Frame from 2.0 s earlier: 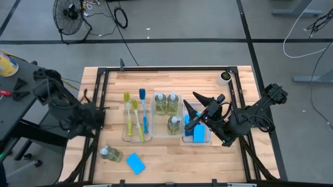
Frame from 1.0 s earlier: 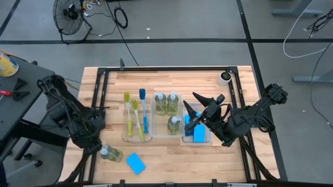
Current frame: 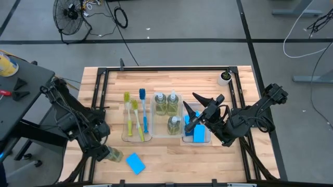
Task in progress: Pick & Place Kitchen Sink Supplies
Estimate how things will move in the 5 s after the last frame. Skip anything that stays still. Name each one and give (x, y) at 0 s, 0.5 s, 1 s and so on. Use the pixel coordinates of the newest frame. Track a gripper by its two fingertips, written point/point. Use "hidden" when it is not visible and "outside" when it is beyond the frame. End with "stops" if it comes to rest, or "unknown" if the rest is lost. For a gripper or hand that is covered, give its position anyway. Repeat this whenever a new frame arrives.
clear soap dispenser bottle: (111, 154) (111, 154) (111, 154) (112, 154) (112, 155) (115, 153) (122, 146) (126, 151) (120, 157) (118, 157) (115, 157)
robot's left gripper: (98, 146)/(104, 155) (100, 147)/(107, 156) (100, 146)/(107, 155) (101, 149)/(104, 153) (100, 150)/(103, 154) (99, 146)/(102, 150) (108, 138)/(110, 142) (112, 137)/(114, 141) (110, 147)/(110, 152) (106, 147)/(105, 153) (110, 150)/(109, 155)

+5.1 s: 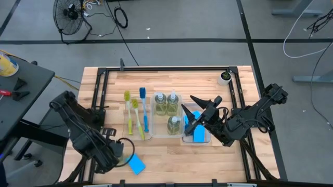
robot's left gripper: (111, 150)/(109, 156) (109, 154)/(107, 160) (110, 153)/(107, 161) (105, 155)/(102, 165) (107, 150)/(103, 159) (101, 145)/(96, 152) (97, 137)/(93, 144) (99, 133)/(92, 143) (102, 138)/(93, 148) (105, 129)/(96, 140) (105, 138)/(94, 149)
robot's right gripper: (182, 104)/(190, 96) (182, 104)/(190, 96) (182, 104)/(190, 96) (182, 104)/(190, 96) (182, 106)/(190, 97) (182, 106)/(190, 98) (182, 106)/(190, 97) (182, 106)/(190, 97) (178, 111)/(185, 102) stops

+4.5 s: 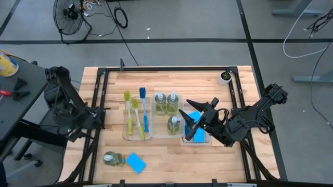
clear soap dispenser bottle: (114, 159) (114, 159) (114, 159) (114, 159) (114, 159) (114, 159) (114, 160) (111, 162) (117, 155) (126, 145) (136, 134)
robot's left gripper: (105, 129)/(96, 140) (105, 138)/(94, 149) (107, 146)/(96, 156) (110, 150)/(100, 160) (114, 154)/(104, 165) (116, 156)/(107, 166) (114, 158)/(111, 162) (113, 158)/(109, 163) (116, 150)/(112, 155) (124, 131)/(122, 137) (133, 118)/(132, 124)

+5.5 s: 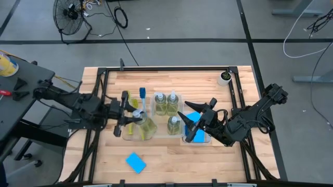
clear soap dispenser bottle: (146, 123) (152, 118) (156, 112) (159, 111) (161, 111) (162, 113) (162, 115) (163, 116) stops
robot's left gripper: (143, 113)/(142, 119) (153, 106)/(152, 111) (159, 100)/(159, 105) (162, 100)/(162, 105) (168, 102)/(168, 107) (167, 104)/(167, 109) (168, 112)/(168, 116) (169, 111)/(168, 117) (165, 108)/(165, 116) (153, 109)/(152, 117) (140, 128)/(135, 137)

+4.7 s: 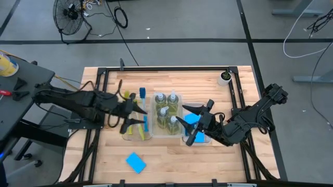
blue sponge: (136, 163) (136, 163) (136, 163) (136, 163) (136, 163) (136, 163) (136, 163) (135, 164) (136, 168) (144, 153) (155, 134)
robot's left gripper: (148, 114)/(146, 122) (134, 138)/(129, 146) (127, 158)/(120, 165) (128, 161)/(121, 167) (131, 160)/(126, 165) (133, 161)/(128, 166) (132, 162)/(128, 165) (130, 164)/(130, 164) (130, 167)/(130, 167) (133, 156)/(133, 156) (148, 135)/(148, 135)

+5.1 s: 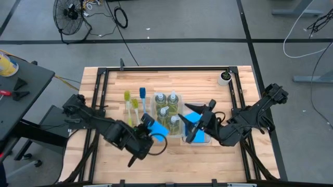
blue sponge: (158, 130) (166, 108) (177, 92) (184, 81) (185, 76) (186, 75) (186, 74) (185, 76) (186, 82) (190, 93) (194, 102)
robot's left gripper: (150, 131)/(150, 131) (158, 109)/(158, 109) (171, 93)/(171, 93) (177, 80)/(177, 80) (178, 75)/(178, 75) (180, 76)/(180, 76) (179, 75)/(179, 76) (180, 72)/(178, 80) (166, 68)/(167, 80) (148, 77)/(148, 81) (130, 86)/(130, 86)
robot's right gripper: (178, 114)/(184, 105) (182, 107)/(188, 100) (195, 92)/(200, 88) (197, 84)/(205, 81) (190, 82)/(199, 77) (184, 79)/(192, 75) (185, 78)/(188, 77) (186, 78)/(186, 78) (186, 83)/(187, 83) (192, 94)/(192, 94) (198, 110)/(198, 110)

